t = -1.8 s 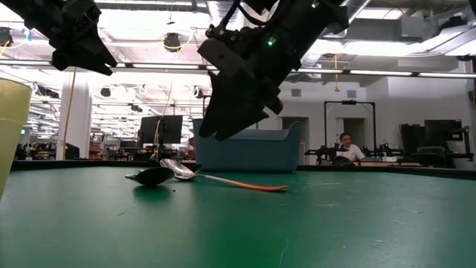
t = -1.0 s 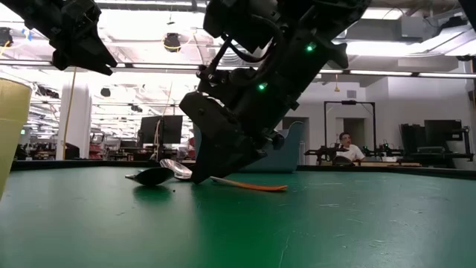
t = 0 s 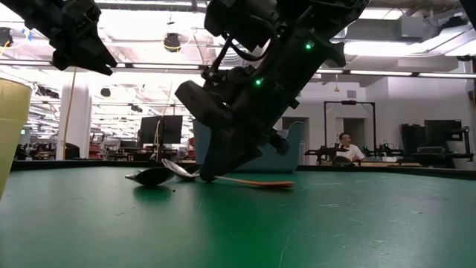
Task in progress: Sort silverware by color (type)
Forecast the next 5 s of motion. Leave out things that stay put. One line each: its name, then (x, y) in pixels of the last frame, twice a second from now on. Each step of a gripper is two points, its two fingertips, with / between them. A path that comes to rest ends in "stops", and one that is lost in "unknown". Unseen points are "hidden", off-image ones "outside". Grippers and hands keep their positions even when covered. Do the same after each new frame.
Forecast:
silver spoon with orange handle: (224, 178) (219, 132) (249, 63) (342, 56) (431, 57) (461, 75) (467, 87) hidden hidden hidden hidden
robot's right gripper: (205, 192)/(207, 192) (198, 136)/(200, 136) (232, 62)/(233, 63) (317, 70)/(318, 71) (416, 67)/(418, 67) outside outside outside outside outside outside

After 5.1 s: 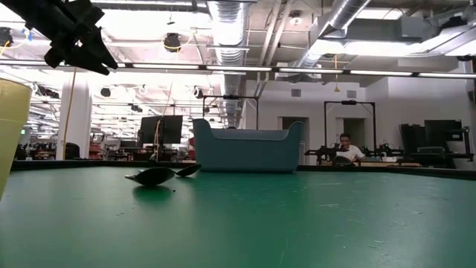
robot's right gripper: outside outside outside outside outside outside outside outside outside (449, 57)/(418, 84) (237, 38)/(247, 60)

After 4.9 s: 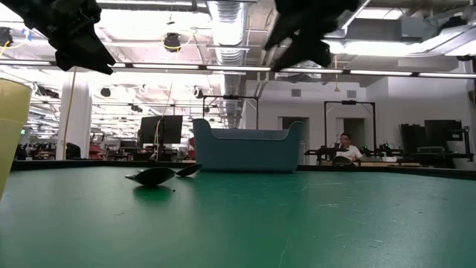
metal spoon with pale handle: (181, 172) (181, 172) (181, 172) (181, 172) (181, 172) (181, 172) (181, 172) (181, 172) (182, 153) (166, 127) (125, 88)
robot's right gripper: (263, 47)/(272, 69) (198, 62)/(211, 77) (160, 116)/(175, 120) (155, 134)/(171, 136) (156, 155)/(173, 155) (161, 155)/(178, 154) (163, 180)/(181, 178) (174, 182)/(175, 182) (169, 159)/(169, 159) (156, 133)/(157, 133) (126, 95)/(126, 95)

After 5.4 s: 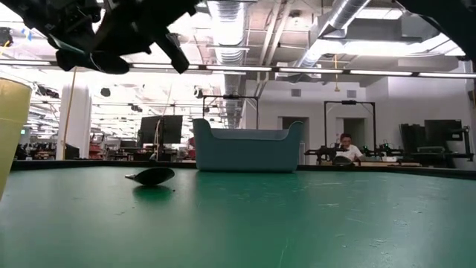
metal spoon with pale handle: (92, 57) (52, 38) (22, 15) hidden hidden hidden hidden hidden hidden hidden hidden
robot's right gripper: (86, 54)/(86, 54) (24, 20)/(25, 21) outside outside outside outside outside outside outside outside outside

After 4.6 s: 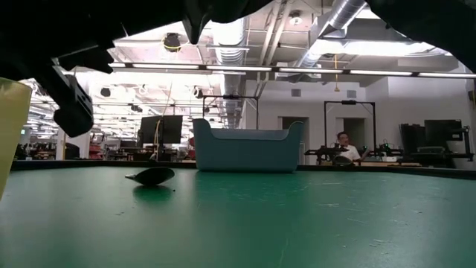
dark metal spoon: (151, 176) (151, 176) (151, 176) (151, 176) (151, 176) (151, 176) (151, 176) (199, 176) (228, 176) stops
robot's right gripper: outside outside outside outside/(8, 10) (152, 65)/(166, 72) (143, 124)/(165, 130) (114, 145)/(147, 153) (114, 169)/(149, 175) (158, 113)/(183, 121) (202, 136)/(218, 136) (214, 174)/(227, 171)

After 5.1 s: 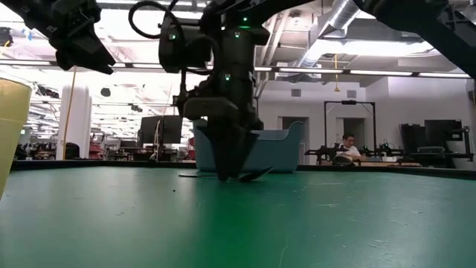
dark metal spoon: (228, 176) (223, 176) (220, 176) (213, 173) (202, 168) (197, 144) (195, 116) (206, 97) (211, 81) (217, 78) (222, 77)
robot's right gripper: (223, 184)/(234, 180) (218, 181)/(225, 181) (218, 183)/(221, 183) (221, 191)/(221, 191) (201, 176)/(202, 177) (184, 153)/(184, 154) (191, 121)/(191, 121) (204, 97)/(205, 97) (204, 81)/(205, 82) (215, 83)/(216, 83) (226, 81)/(226, 81)

